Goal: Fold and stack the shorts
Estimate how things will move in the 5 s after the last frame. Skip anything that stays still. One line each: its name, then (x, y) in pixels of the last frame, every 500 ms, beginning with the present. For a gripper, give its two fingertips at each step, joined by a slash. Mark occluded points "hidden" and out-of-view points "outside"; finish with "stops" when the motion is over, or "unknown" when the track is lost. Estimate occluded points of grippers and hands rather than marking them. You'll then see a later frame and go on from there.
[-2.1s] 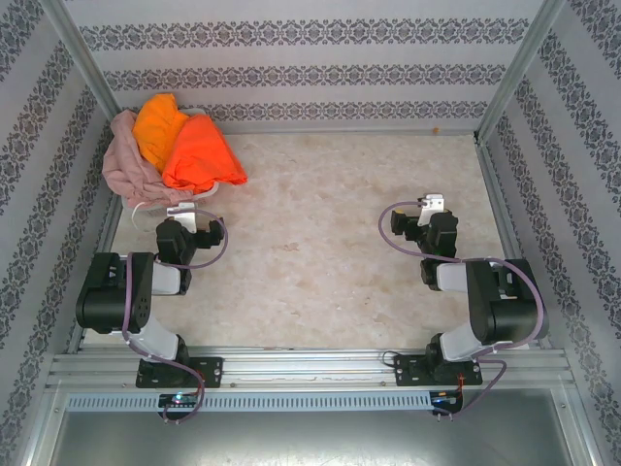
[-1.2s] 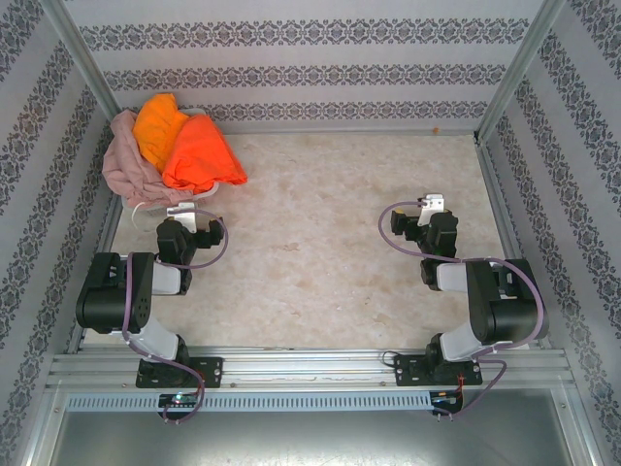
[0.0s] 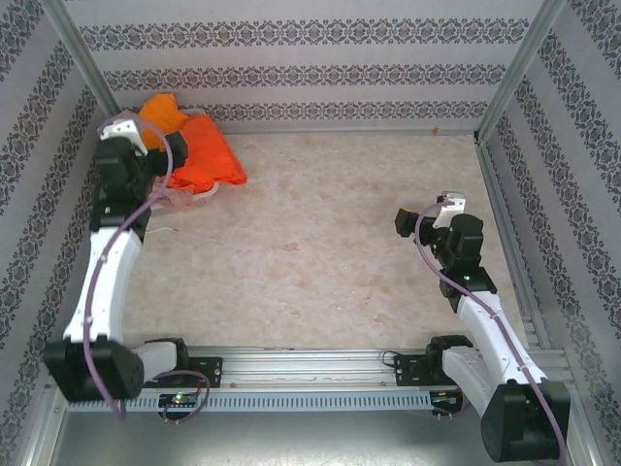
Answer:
red-orange shorts: (201, 156) (201, 156) (198, 148) (221, 120) (336, 152) (354, 204) (355, 203) (355, 202) (355, 202) (356, 202) (345, 185)
robot's left gripper: (136, 148)/(174, 136) (166, 152)/(196, 145) (185, 143)/(185, 143) (207, 56)/(207, 56) (312, 89)/(313, 89) (256, 175)/(276, 163) (285, 208)/(308, 211) (273, 222)/(297, 219) (267, 226)/(290, 224) (274, 228)/(292, 230) (277, 220)/(277, 220)
robot's right gripper: (404, 208)/(437, 212) (390, 213)/(420, 215) (392, 213)/(423, 215) (399, 213)/(431, 215) (410, 204)/(444, 206) (391, 216)/(422, 221) (378, 235)/(404, 243) (347, 247)/(371, 243) (352, 257)/(369, 251) (362, 255)/(363, 254) (378, 231)/(378, 231)

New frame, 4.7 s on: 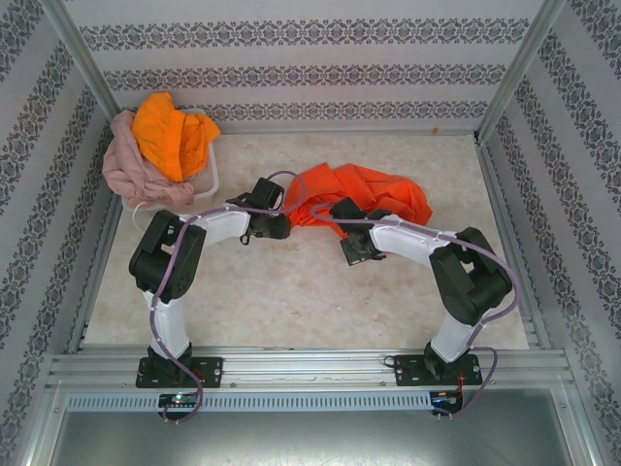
red-orange shorts: (356, 202) (338, 174) (326, 160) (331, 188) (333, 196) (335, 197) (335, 194) (329, 176) (325, 177) (324, 203) (316, 217)
robot's left gripper: (275, 228)/(285, 230) (261, 178)/(262, 178) (244, 94)/(244, 93) (249, 205)/(267, 197) (264, 220)/(286, 215) (253, 209)/(277, 204) (271, 200)/(271, 200) (245, 119)/(245, 119) (221, 37)/(221, 37) (261, 108)/(282, 101) (233, 166)/(263, 162)
robot's right gripper: (363, 251)/(364, 251) (400, 199)/(400, 199) (424, 123)/(425, 122) (413, 201)/(414, 201) (412, 201)/(412, 201) (415, 201)/(415, 201) (414, 203)/(415, 203) (433, 189)/(433, 189) (453, 163)/(453, 163) (420, 148)/(442, 158) (395, 198)/(421, 210)

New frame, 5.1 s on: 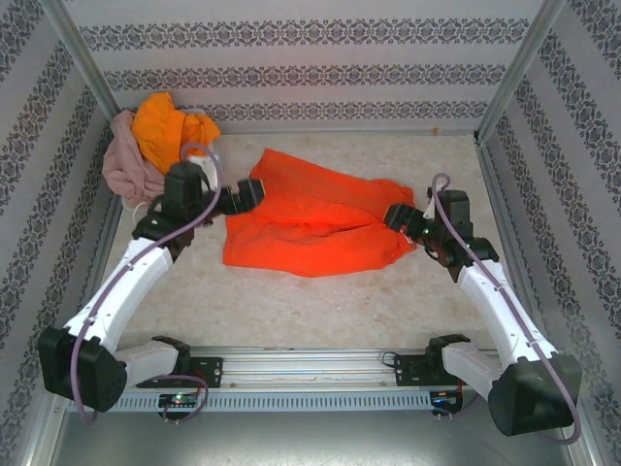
red-orange shorts: (314, 219) (317, 218) (320, 216) (317, 211) (314, 207) (311, 207) (308, 208) (308, 208) (307, 210) (304, 208) (300, 209)
robot's left gripper: (230, 190)/(260, 186) (222, 254)/(252, 246) (244, 245)/(244, 245) (254, 170)/(255, 170) (257, 178)/(279, 174) (236, 190)/(261, 183) (229, 205)/(255, 198) (207, 235)/(230, 222) (218, 250)/(231, 239) (232, 232)/(233, 232) (214, 206)/(214, 206)
robot's right gripper: (391, 213)/(417, 225) (389, 226)/(415, 238) (389, 229)/(413, 241) (385, 235)/(408, 245) (385, 234)/(401, 244) (384, 247)/(395, 257) (384, 241)/(392, 248) (393, 236)/(393, 237) (400, 229)/(400, 230) (402, 230)/(402, 231) (410, 222)/(411, 222)

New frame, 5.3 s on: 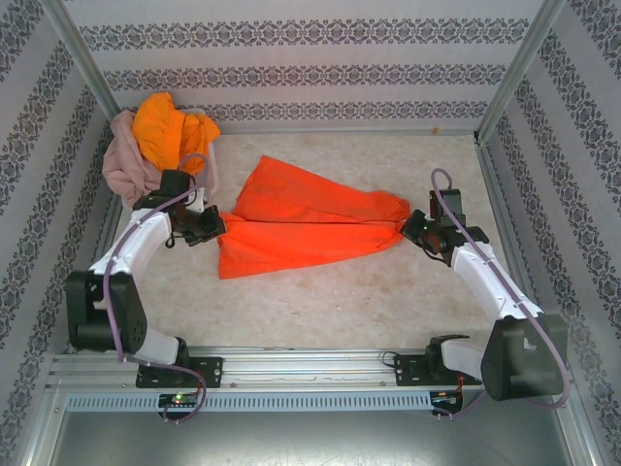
red-orange shorts: (301, 220) (301, 222) (301, 222) (301, 222) (304, 211) (323, 148) (324, 152) (320, 177) (325, 211) (315, 196) (316, 183)
robot's left gripper: (223, 232)/(223, 231) (202, 237)/(224, 228) (216, 282)/(229, 272) (232, 276)/(235, 274) (226, 222)/(227, 222) (202, 63)/(203, 63) (151, 9)/(151, 9) (193, 173)/(194, 173) (194, 233)/(194, 233) (188, 155)/(188, 155) (222, 102)/(222, 102)
robot's right gripper: (409, 228)/(409, 228) (408, 229)/(408, 229) (407, 234)/(408, 234) (408, 236)/(408, 236) (411, 218)/(411, 218) (420, 95)/(420, 95) (441, 23)/(441, 23) (415, 176)/(415, 176) (401, 264)/(402, 264) (414, 225)/(414, 225) (425, 211)/(425, 211)

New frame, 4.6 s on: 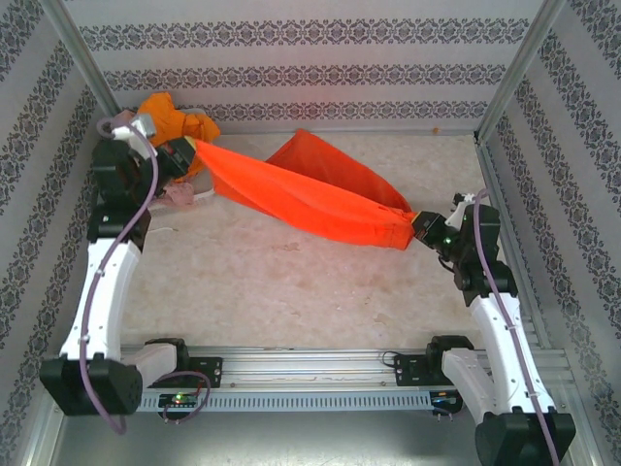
red-orange shorts: (311, 191) (317, 182) (330, 186) (338, 195) (337, 195) (337, 194) (336, 198) (332, 215) (333, 215) (334, 215) (318, 225)
robot's left gripper: (190, 141)/(190, 141) (230, 97)/(230, 97) (263, 94)/(263, 94) (257, 108)/(279, 99) (253, 168)/(274, 160) (258, 188)/(273, 183) (259, 196)/(259, 196) (241, 246)/(249, 242) (250, 195)/(272, 188) (273, 218)/(294, 210) (251, 235)/(272, 226)
robot's right gripper: (416, 218)/(417, 218) (427, 212)/(427, 212) (430, 214)/(430, 214) (446, 190)/(456, 215) (381, 205)/(398, 225) (375, 217)/(395, 237) (387, 219)/(407, 240) (401, 222)/(422, 243) (372, 206)/(396, 221) (354, 222)/(380, 237) (354, 233)/(379, 246)

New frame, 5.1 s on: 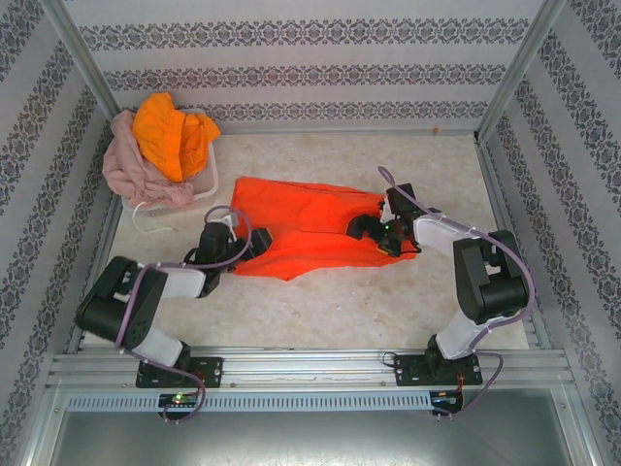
robot's left gripper: (247, 244)/(267, 235) (235, 235)/(259, 227) (271, 249)/(294, 246) (274, 262)/(296, 260) (273, 263)/(294, 261) (267, 239)/(290, 237) (255, 221)/(278, 216) (250, 243)/(272, 234) (233, 246)/(255, 237) (277, 200)/(293, 203) (378, 211)/(378, 211)
robot's right gripper: (351, 234)/(376, 247) (349, 224)/(374, 235) (313, 200)/(339, 209) (300, 203)/(325, 213) (302, 189)/(325, 202) (308, 170)/(332, 183) (357, 189)/(384, 197) (358, 227)/(384, 239) (363, 240)/(387, 252) (390, 217)/(416, 230) (409, 214)/(433, 230)

